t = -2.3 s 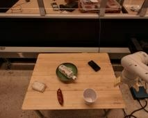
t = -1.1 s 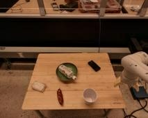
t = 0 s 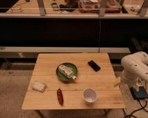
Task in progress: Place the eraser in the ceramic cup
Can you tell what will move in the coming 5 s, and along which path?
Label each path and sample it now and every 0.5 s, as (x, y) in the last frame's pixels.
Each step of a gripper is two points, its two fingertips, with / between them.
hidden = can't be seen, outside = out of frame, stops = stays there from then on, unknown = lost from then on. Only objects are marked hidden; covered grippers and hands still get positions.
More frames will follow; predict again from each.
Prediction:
robot's right gripper: (135, 90)/(115, 87) (134, 88)/(114, 85) (121, 74)/(105, 76) (119, 71)/(104, 74) (115, 62)/(102, 68) (114, 61)/(101, 67) (108, 53)/(97, 59) (101, 55)/(92, 62) (98, 58)/(89, 64) (97, 61)/(88, 67) (96, 63)/(88, 69)

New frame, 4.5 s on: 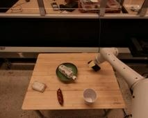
black eraser: (94, 66) (94, 66) (96, 65) (97, 65) (105, 66) (106, 67) (102, 69) (93, 87) (88, 92) (88, 92) (91, 91)
robot's right gripper: (97, 61)/(88, 67) (96, 63)/(88, 69) (94, 66)/(90, 69) (97, 64)/(96, 66) (105, 67)/(104, 69) (106, 68)/(105, 70) (103, 70)/(102, 72) (94, 87)/(94, 90) (87, 96)/(87, 100) (88, 92)/(87, 95) (92, 89)/(91, 93)

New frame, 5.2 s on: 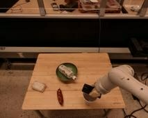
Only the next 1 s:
robot's right gripper: (92, 90)/(92, 94) (91, 93)/(91, 96) (91, 92)/(90, 98)

